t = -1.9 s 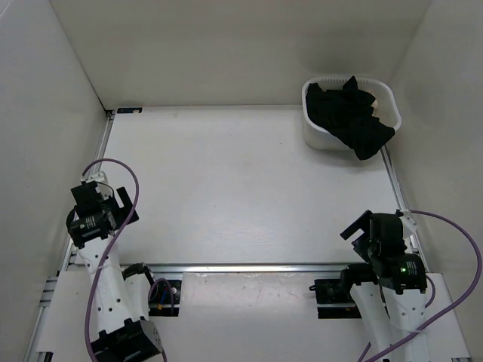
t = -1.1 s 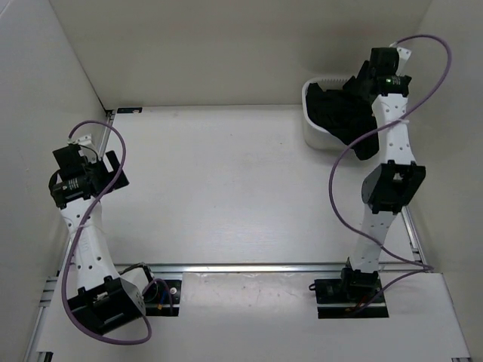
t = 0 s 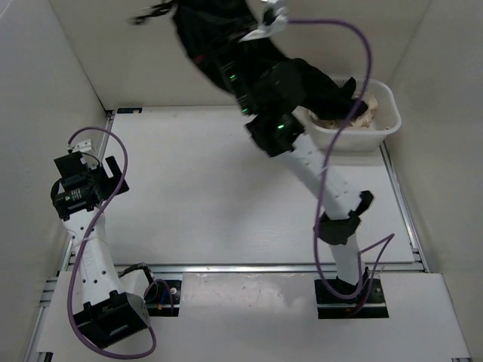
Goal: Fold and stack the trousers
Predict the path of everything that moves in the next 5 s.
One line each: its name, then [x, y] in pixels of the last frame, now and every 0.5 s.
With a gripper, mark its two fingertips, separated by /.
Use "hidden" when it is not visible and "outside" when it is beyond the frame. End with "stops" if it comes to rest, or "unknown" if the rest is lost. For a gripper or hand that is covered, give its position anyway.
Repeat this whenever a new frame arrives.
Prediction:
black trousers: [257, 60] [223, 163] [236, 180] [238, 184] [193, 161] [209, 171] [228, 179] [245, 183] [247, 196] [255, 220] [257, 226]
robot's left gripper: [96, 194]/[123, 183] [88, 179]/[115, 169] [170, 186]/[193, 191] [198, 214]/[200, 216] [121, 136]/[133, 134] [104, 183]/[129, 177] [94, 200]/[117, 191] [104, 201]/[125, 192] [112, 198]/[112, 198] [83, 203]/[83, 202] [89, 249]/[109, 237]
robot's right gripper: [187, 5]/[187, 5] [215, 56]/[215, 56] [289, 155]/[289, 155] [298, 149]/[298, 149] [285, 128]/[285, 128] [298, 146]/[298, 146] [345, 147]/[345, 147] [345, 149]/[345, 149] [347, 145]/[347, 145] [367, 214]/[367, 214] [377, 237]/[377, 237]

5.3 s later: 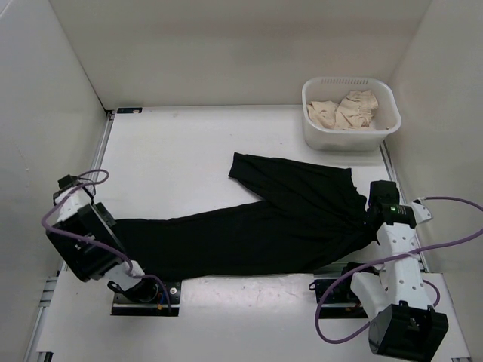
black trousers: [257, 228] [255, 228] [248, 221] [245, 214] [244, 220] [243, 225] [243, 225] [242, 227] [240, 229] stops
robot's left gripper: [90, 248]/[111, 236] [113, 236]/[113, 236] [78, 205]/[100, 195] [79, 230]/[103, 218] [76, 248]/[100, 235] [126, 146]/[151, 144] [231, 161]/[249, 168] [234, 169]/[235, 169] [218, 207]/[235, 222] [287, 175]/[304, 191] [314, 200]/[327, 218]
robot's right gripper: [379, 235]/[379, 235] [378, 229]/[378, 229] [369, 227]/[369, 227] [378, 222]/[378, 222] [386, 222]/[400, 247] [353, 158]/[374, 173] [346, 181]/[348, 182] [346, 170]/[346, 170] [332, 219]/[348, 232] [361, 188]/[374, 204] [369, 191]/[378, 208]

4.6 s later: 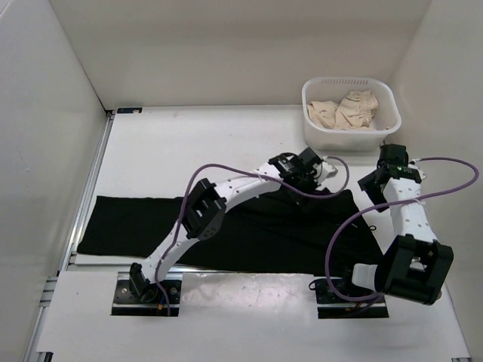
black trousers: [240, 230] [240, 230] [240, 230] [240, 228] [239, 226] [238, 225] [237, 225] [234, 224] [234, 221] stops
robot's left gripper: [297, 195]/[311, 211] [317, 197]/[329, 215] [311, 202]/[322, 216] [312, 191]/[312, 191] [268, 163]/[273, 166] [253, 157]/[268, 167] [274, 175]/[290, 188] [271, 169]/[271, 170] [201, 115]/[202, 115] [99, 141]/[99, 141] [106, 158]/[112, 157]
robot's right gripper: [366, 190]/[377, 206] [365, 194]/[374, 210] [360, 197]/[369, 215] [353, 211]/[360, 224] [348, 210]/[356, 223] [346, 174]/[356, 192] [325, 175]/[330, 192] [325, 185]/[325, 185] [347, 183]/[347, 183] [369, 185]/[369, 185] [369, 181]/[369, 181]

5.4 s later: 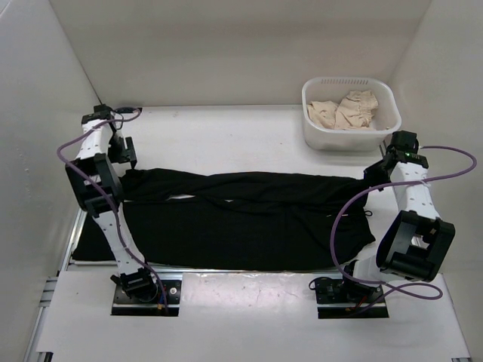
robot's left gripper: [111, 175]/[133, 170] [121, 195]/[135, 191] [93, 166]/[94, 166] [112, 159]/[134, 154] [98, 164]/[120, 158] [122, 173]/[122, 173] [86, 197]/[87, 197] [105, 183]/[123, 176] [91, 171]/[114, 162] [107, 177]/[120, 173] [120, 183]/[120, 183]
robot's right gripper: [366, 182]/[366, 182] [365, 183]/[365, 183] [364, 183]/[364, 183] [361, 176]/[361, 176] [360, 177]/[360, 177] [358, 175]/[358, 175] [377, 172]/[377, 172] [366, 165]/[366, 165] [365, 163]/[365, 163] [358, 162]/[369, 172] [277, 141]/[300, 137]

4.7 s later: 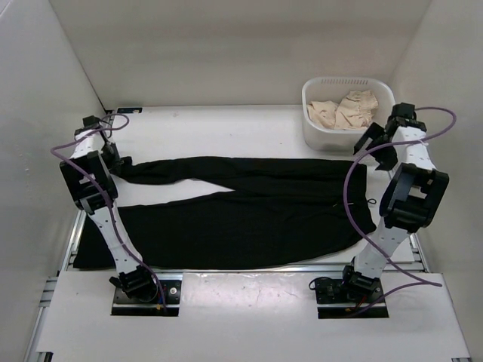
robot's left gripper: [120, 175]/[120, 175] [115, 177]/[115, 177] [120, 164]/[121, 164] [105, 160]/[125, 152] [94, 177]/[117, 168] [135, 183]/[155, 176] [138, 185]/[139, 185] [108, 132]/[108, 132] [111, 141]/[127, 137] [90, 174]/[111, 165] [111, 174]/[111, 174]
robot's right gripper: [355, 154]/[375, 168] [236, 141]/[257, 133] [222, 163]/[238, 160] [235, 166]/[235, 166] [259, 148]/[269, 150] [259, 153]/[278, 156] [298, 142]/[319, 149] [309, 161]/[330, 169] [305, 161]/[326, 168] [320, 156]/[342, 165] [340, 164]/[357, 179]

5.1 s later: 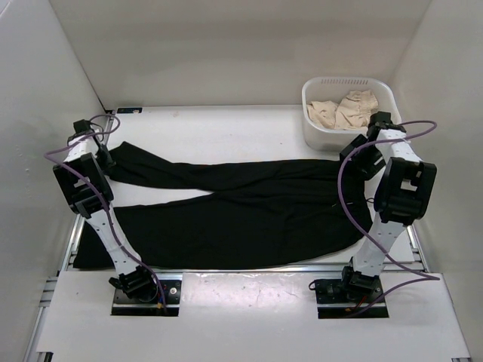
black trousers: [224, 211] [223, 212] [223, 212] [225, 211] [227, 210] [226, 213] [224, 201] [221, 218] [220, 225] [218, 224] [220, 228]
robot's left gripper: [110, 176]/[110, 176] [92, 178]/[114, 170] [107, 148]/[128, 142] [127, 154]/[128, 154] [106, 137]/[106, 137] [106, 160]/[107, 160] [93, 124]/[93, 123] [73, 201]/[73, 201] [66, 214]/[66, 214] [68, 213]/[69, 212] [64, 250]/[83, 234]
robot's right gripper: [342, 164]/[358, 179] [351, 167]/[357, 179] [355, 174]/[355, 174] [357, 178]/[357, 178] [372, 169]/[372, 169] [371, 174]/[371, 175] [371, 160]/[371, 160] [370, 198]/[370, 198] [367, 212]/[367, 212] [362, 215]/[363, 216] [360, 239]/[360, 239]

